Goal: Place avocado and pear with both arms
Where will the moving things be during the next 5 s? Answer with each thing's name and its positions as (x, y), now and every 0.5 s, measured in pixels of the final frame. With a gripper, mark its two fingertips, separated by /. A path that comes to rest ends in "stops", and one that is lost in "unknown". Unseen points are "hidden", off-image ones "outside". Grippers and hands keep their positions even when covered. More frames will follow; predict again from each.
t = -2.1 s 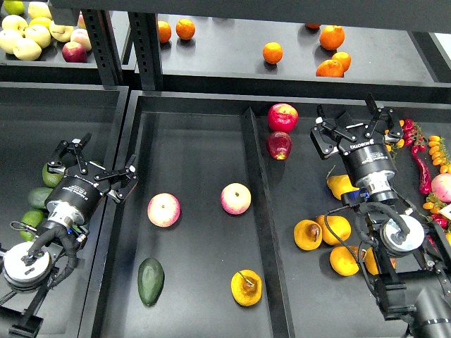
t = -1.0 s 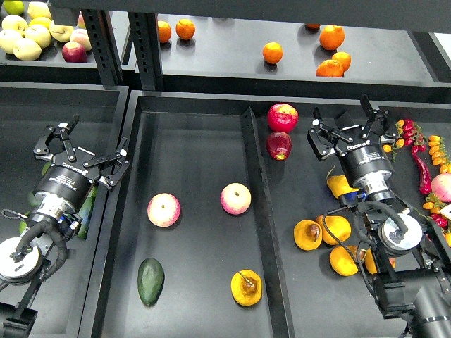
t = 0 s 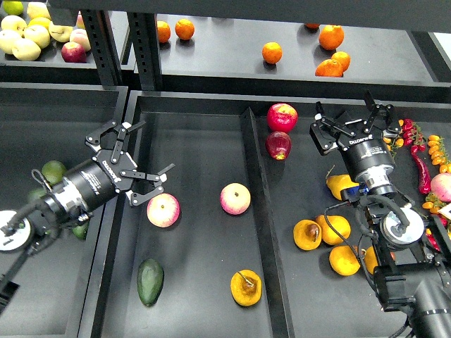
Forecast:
dark green avocado: (150, 282) (150, 282) (150, 282) (150, 282) (150, 282) (150, 282) (150, 282) (150, 282) (151, 281) (154, 276) (150, 258)
robot's left gripper: (148, 131)/(176, 169) (158, 157)/(158, 203) (166, 239)/(134, 265) (165, 255)/(129, 268) (164, 252)/(129, 265) (157, 248)/(122, 261) (165, 255)/(130, 268) (165, 262)/(130, 275) (167, 266)/(135, 277) (161, 260)/(138, 268) (161, 260)/(141, 266)

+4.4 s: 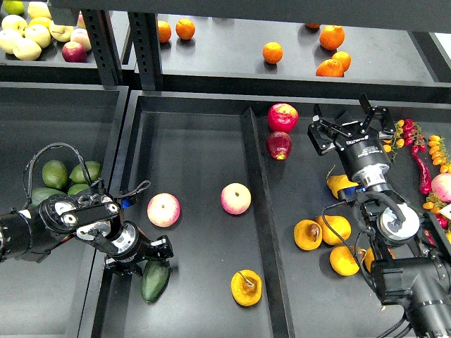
dark green avocado: (155, 279) (151, 260) (146, 241) (73, 208) (43, 224) (49, 249) stops
robot's left gripper: (161, 262)/(138, 270) (159, 261)/(139, 267) (159, 235)/(140, 241) (88, 187)/(67, 197) (43, 202)/(20, 214) (46, 207)/(8, 228) (54, 206)/(18, 228) (71, 203)/(36, 225) (85, 208)/(51, 230) (100, 207)/(68, 229) (107, 207)/(75, 229)
robot's right gripper: (359, 105)/(317, 114) (359, 104)/(318, 113) (359, 105)/(318, 113) (358, 105)/(317, 113) (358, 104)/(317, 113) (359, 105)/(317, 113) (350, 102)/(309, 112) (281, 101)/(256, 137) (243, 164)/(242, 204) (260, 234)/(289, 256) (240, 256)/(271, 273)

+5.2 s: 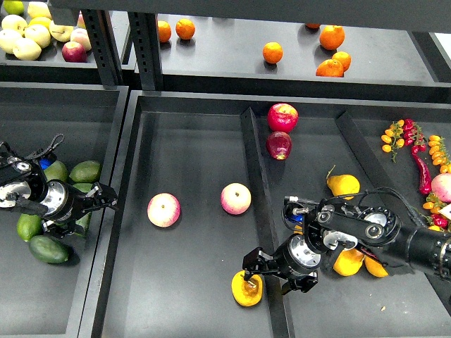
robot's left gripper: (110, 206)/(79, 229) (112, 208)/(81, 230) (112, 209)/(81, 232) (112, 212)/(81, 235) (112, 213)/(81, 235) (112, 213)/(81, 235) (114, 213)/(83, 236) (113, 214)/(83, 236) stops
robot's right gripper: (248, 263)/(280, 278) (241, 263)/(273, 279) (241, 264)/(273, 280) (234, 257)/(265, 274) (228, 253)/(257, 273) (230, 245)/(259, 265) (230, 250)/(260, 270) (236, 253)/(266, 274) (237, 268)/(264, 293) (237, 255)/(261, 274) (244, 264)/(260, 276)

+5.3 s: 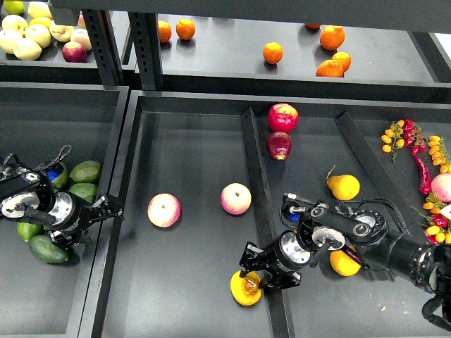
yellow pear: (246, 287) (247, 286) (257, 267) (270, 245) (288, 230) (309, 268) (305, 278) stops
robot's left gripper: (117, 217)/(86, 240) (117, 220)/(86, 243) (116, 221)/(86, 244) (116, 221)/(86, 245) (116, 220)/(86, 244) (117, 220)/(87, 244) (118, 221)/(88, 245) (116, 222)/(86, 245) (125, 182)/(104, 213) (114, 115)/(112, 154) (117, 112)/(131, 151)
robot's right gripper: (247, 264)/(260, 273) (252, 258)/(260, 264) (242, 244)/(248, 251) (274, 208)/(280, 215) (311, 225)/(318, 233) (321, 248)/(328, 256) (312, 252)/(326, 267) (308, 232)/(334, 259) (341, 193)/(363, 224) (356, 156)/(364, 192) (366, 146)/(355, 181)

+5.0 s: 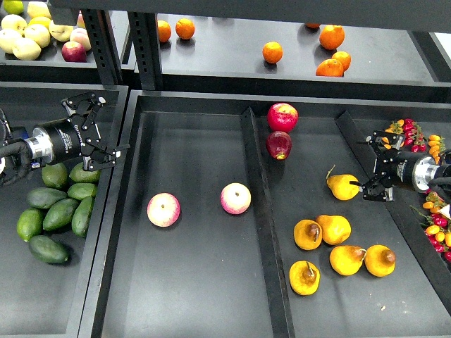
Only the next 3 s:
robot's left gripper: (117, 112)/(130, 151) (132, 123)/(155, 157) (141, 113)/(169, 143) (107, 98)/(143, 121) (100, 139)/(136, 161) (104, 147)/(142, 172) (84, 145)/(127, 165)
robot's right gripper: (366, 146)/(355, 181) (332, 122)/(305, 148) (330, 120)/(297, 138) (345, 116)/(309, 128) (334, 160)/(299, 172) (332, 168)/(294, 181) (336, 176)/(297, 189)

